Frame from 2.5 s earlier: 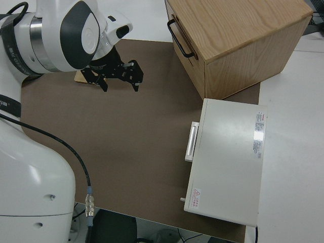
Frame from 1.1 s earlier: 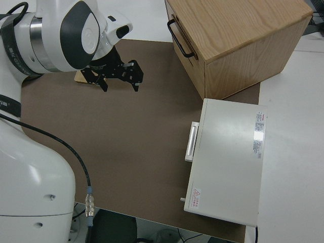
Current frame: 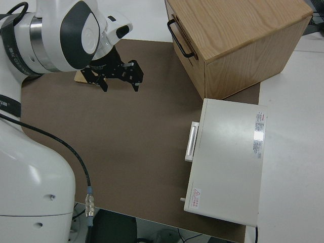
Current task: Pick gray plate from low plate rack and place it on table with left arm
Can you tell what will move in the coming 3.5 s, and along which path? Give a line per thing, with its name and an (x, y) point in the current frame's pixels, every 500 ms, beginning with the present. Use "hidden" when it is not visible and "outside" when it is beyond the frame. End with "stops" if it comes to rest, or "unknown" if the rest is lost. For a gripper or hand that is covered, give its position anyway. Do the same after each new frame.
gray plate: hidden hidden hidden (8, 117) (14, 120) (20, 123) (23, 125) (25, 126)

